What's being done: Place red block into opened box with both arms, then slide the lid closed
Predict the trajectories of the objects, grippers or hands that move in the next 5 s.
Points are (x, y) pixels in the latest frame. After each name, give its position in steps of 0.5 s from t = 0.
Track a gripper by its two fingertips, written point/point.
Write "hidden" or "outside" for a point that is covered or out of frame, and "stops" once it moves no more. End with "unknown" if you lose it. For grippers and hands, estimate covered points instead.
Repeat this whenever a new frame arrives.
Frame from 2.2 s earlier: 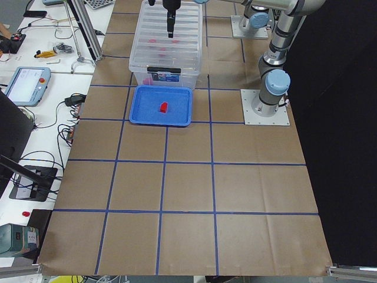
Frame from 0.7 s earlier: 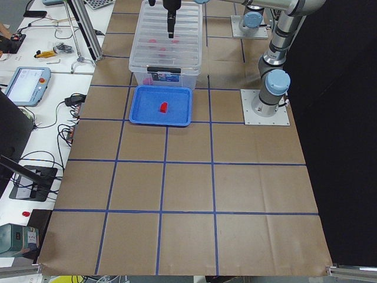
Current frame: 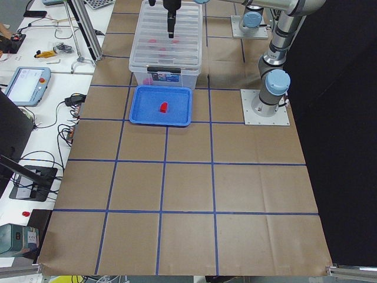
clear ribbed plastic lid: (168, 34) (168, 34) (168, 33) (168, 32) (168, 32) (169, 29) (169, 24) (170, 20) (171, 16) (172, 13) (173, 10)
robot's left gripper: (171, 38)/(173, 27) (171, 38)/(173, 27) (171, 38)/(173, 27) (171, 38)/(173, 27) (171, 38)/(173, 27) (171, 38)/(172, 27) (171, 38)/(172, 27) (172, 40)/(178, 29) (166, 53)/(178, 43) (155, 66)/(172, 60) (149, 77)/(166, 74)
robot's right gripper: outside (180, 5)/outside (179, 6)/outside (179, 6)/outside (179, 5)/outside (179, 3)/outside (179, 1)/outside outside outside outside outside

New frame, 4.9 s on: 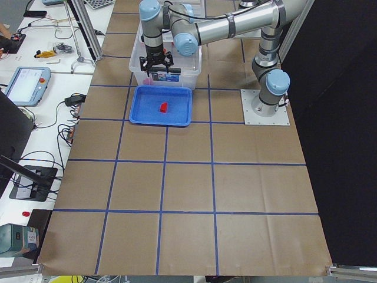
red block: (164, 107) (164, 107) (164, 107) (164, 107) (164, 107) (163, 103) (162, 95) (161, 84) (161, 60) (164, 60) (168, 64)
robot's left gripper: (150, 76)/(167, 73) (148, 85)/(164, 83) (152, 97)/(168, 95) (157, 103)/(171, 102) (160, 106)/(173, 106) (161, 109)/(169, 109) (160, 106)/(165, 106) (159, 88)/(165, 87) (159, 63)/(165, 63) (163, 57)/(168, 56) (167, 68)/(172, 67)

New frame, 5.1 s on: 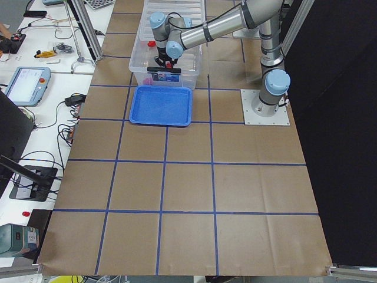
robot's left gripper: (168, 69)/(173, 69) (169, 73)/(174, 72) (169, 76)/(174, 75) (164, 74)/(174, 73) (159, 65)/(173, 62) (160, 46)/(176, 43) (170, 38)/(186, 32) (176, 37)/(190, 28) (172, 37)/(180, 26) (173, 40)/(176, 27) (175, 41)/(176, 29)

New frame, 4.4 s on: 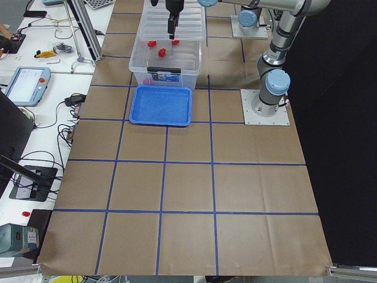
clear ribbed plastic lid: (173, 9) (173, 9) (173, 9) (173, 9) (173, 10) (173, 11) (173, 12) (173, 15) (173, 17) (173, 21) (173, 26)

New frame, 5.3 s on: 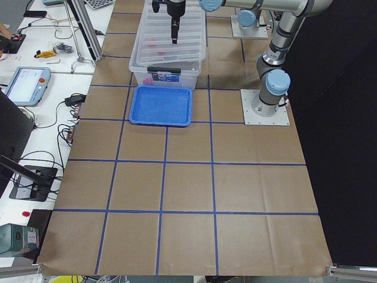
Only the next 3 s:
robot's right gripper: outside (181, 1)/outside (181, 1)/outside outside outside outside outside

